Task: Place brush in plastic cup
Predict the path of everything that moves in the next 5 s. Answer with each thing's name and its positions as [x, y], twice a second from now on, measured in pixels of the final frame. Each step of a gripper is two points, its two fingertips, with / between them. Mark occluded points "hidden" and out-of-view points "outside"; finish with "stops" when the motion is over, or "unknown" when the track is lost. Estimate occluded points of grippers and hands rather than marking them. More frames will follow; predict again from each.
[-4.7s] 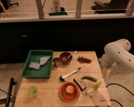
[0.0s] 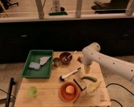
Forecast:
robot's right gripper: [86, 74]/[82, 62] [87, 74]/[81, 62] [87, 73]/[82, 62] [87, 74]/[82, 63] [83, 73]/[76, 63] [81, 75]/[73, 65] [79, 76]/[72, 66] [78, 76]/[70, 67] [77, 77]/[69, 67] [76, 78]/[68, 68] [74, 77]/[70, 71]

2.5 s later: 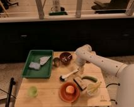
robot's right gripper: [81, 75]/[73, 65] [79, 76]/[72, 66] [78, 76]/[70, 67] [77, 77]/[69, 67] [76, 78]/[68, 68] [74, 77]/[70, 71] [72, 74]/[72, 73] [72, 71]/[71, 70] [70, 69]/[70, 68] [72, 69]/[71, 68] [73, 69]/[71, 68]

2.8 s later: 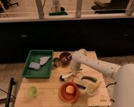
white dish brush with black bristles: [70, 75] [70, 74] [69, 74] [69, 73] [69, 73] [69, 72] [69, 72] [69, 71] [69, 71] [68, 70] [68, 70]
robot's right gripper: [73, 75]/[71, 73] [72, 72]/[71, 72] [71, 69]/[70, 69] [72, 69]/[71, 68] [73, 69]/[72, 68] [73, 69]/[72, 68] [73, 69]/[72, 67] [74, 68]/[72, 67] [73, 68]/[72, 67] [74, 68]/[72, 67] [72, 68]/[71, 68]

